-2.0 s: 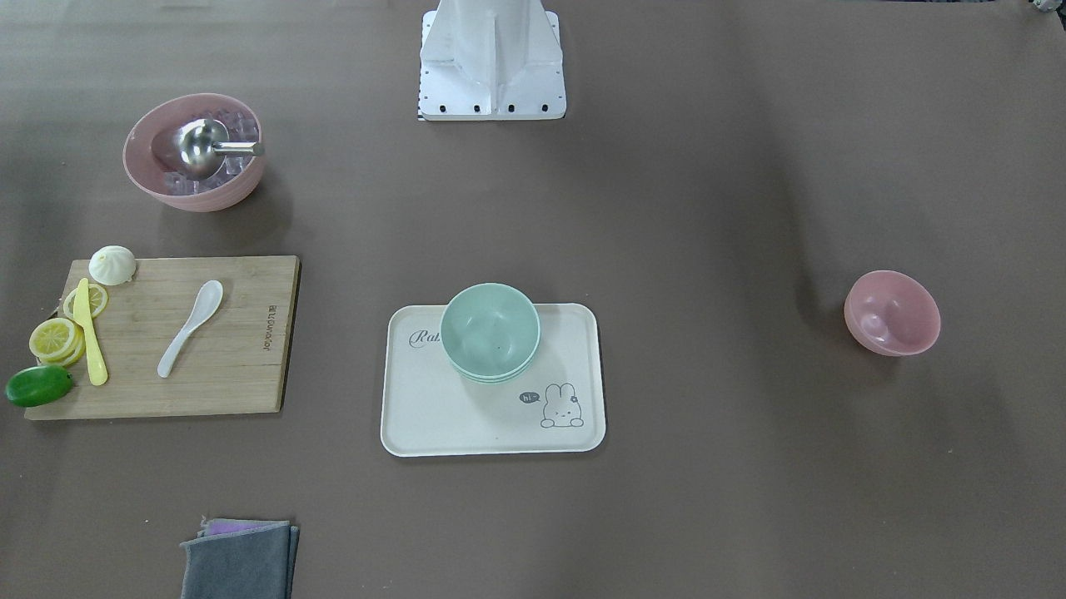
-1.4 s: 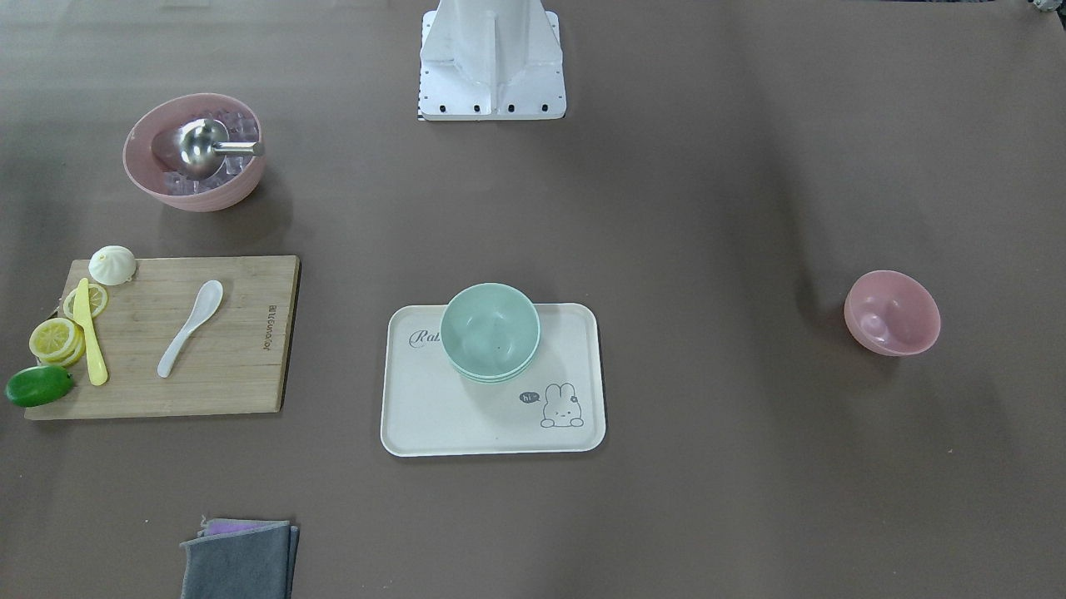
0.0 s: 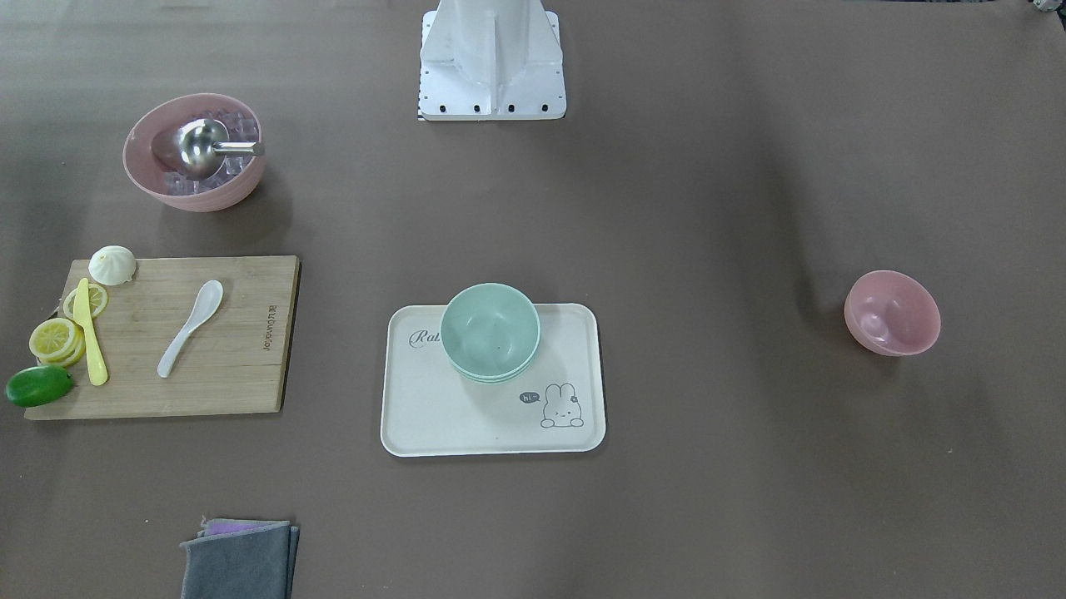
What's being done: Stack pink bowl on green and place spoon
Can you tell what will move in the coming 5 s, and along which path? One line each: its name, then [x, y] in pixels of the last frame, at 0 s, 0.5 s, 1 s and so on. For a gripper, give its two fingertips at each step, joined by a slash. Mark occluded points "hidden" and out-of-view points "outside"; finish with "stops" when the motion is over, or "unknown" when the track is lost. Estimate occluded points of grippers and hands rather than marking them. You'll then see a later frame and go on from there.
small pink bowl: [891, 313] [891, 313] [891, 313] [891, 313] [881, 312] [852, 310] [823, 309] [757, 305] [663, 301] [568, 297] [512, 299]
robot's left gripper: outside outside outside/[1023, 261] [992, 273]/[938, 270] [954, 293]/[904, 291] [935, 310]/[903, 309] [884, 302]/[882, 301] [748, 317]/[746, 317] [608, 302]/[606, 302] [569, 294]/[566, 294] [563, 294]/[561, 294]
robot's right gripper: outside outside outside outside [56, 295]/outside [75, 299]/[2, 317] [92, 298]/[21, 316] [156, 305]/[90, 314] [189, 338]/[129, 340] [199, 351]/[152, 350] [197, 349]/[169, 348]

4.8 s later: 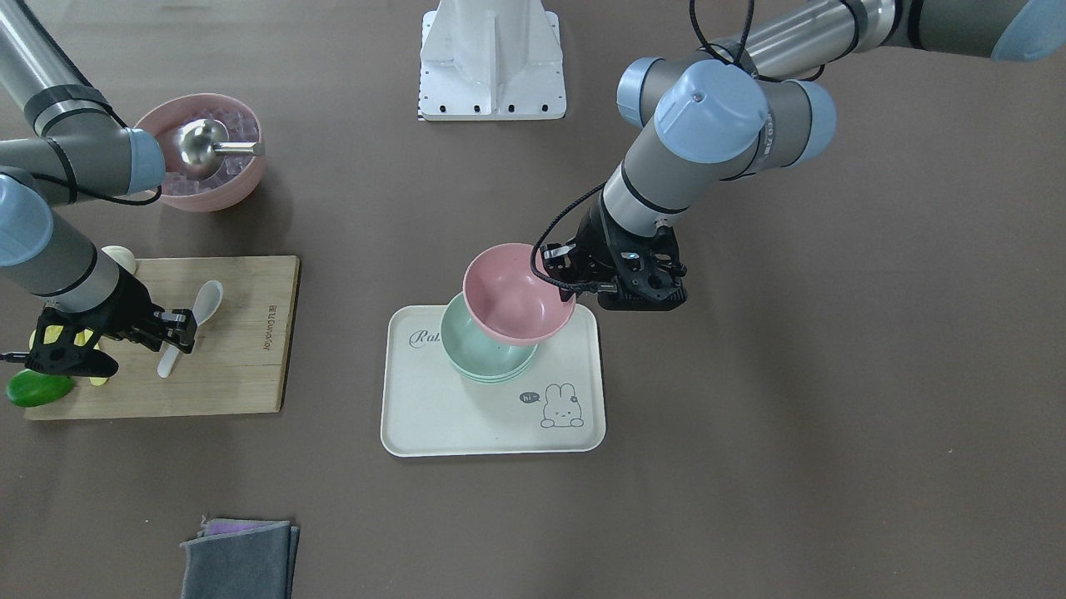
small pink bowl: [518, 295] [505, 303] [492, 312] [486, 318] [488, 323] stops
white spoon: [192, 326] [191, 326] [190, 326] [212, 330] [257, 338] [303, 346] [368, 348] [435, 350] [473, 351] stops
robot's left gripper: [567, 294]/[564, 294] [558, 294]/[556, 294] [535, 308]/[532, 308] [531, 314]/[529, 314] [543, 315]/[510, 314] [628, 289]/[571, 281] [766, 248]/[722, 240] [789, 257]/[746, 252] [821, 262]/[778, 260] [963, 246]/[914, 238] outside/[1009, 222]
robot's right gripper: [196, 351]/[163, 349] [199, 347]/[174, 346] [199, 346]/[179, 345] [196, 345]/[185, 345] [211, 350]/[200, 350] [293, 366]/[282, 366] [429, 356]/[418, 355] [485, 356]/[472, 354] [428, 348]/[369, 339] [150, 375]/[78, 379] outside

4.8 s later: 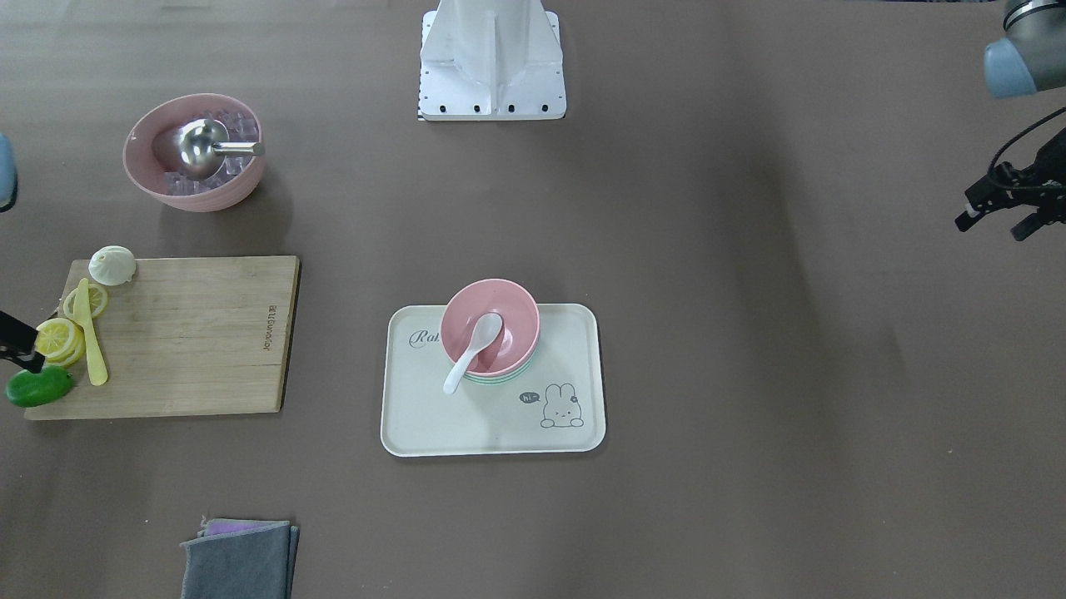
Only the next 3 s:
robot's left gripper: [1024, 236]/[970, 227] outside/[1042, 220] outside/[1058, 215] outside stops
robot's right gripper: [38, 368]/outside outside outside outside outside stops

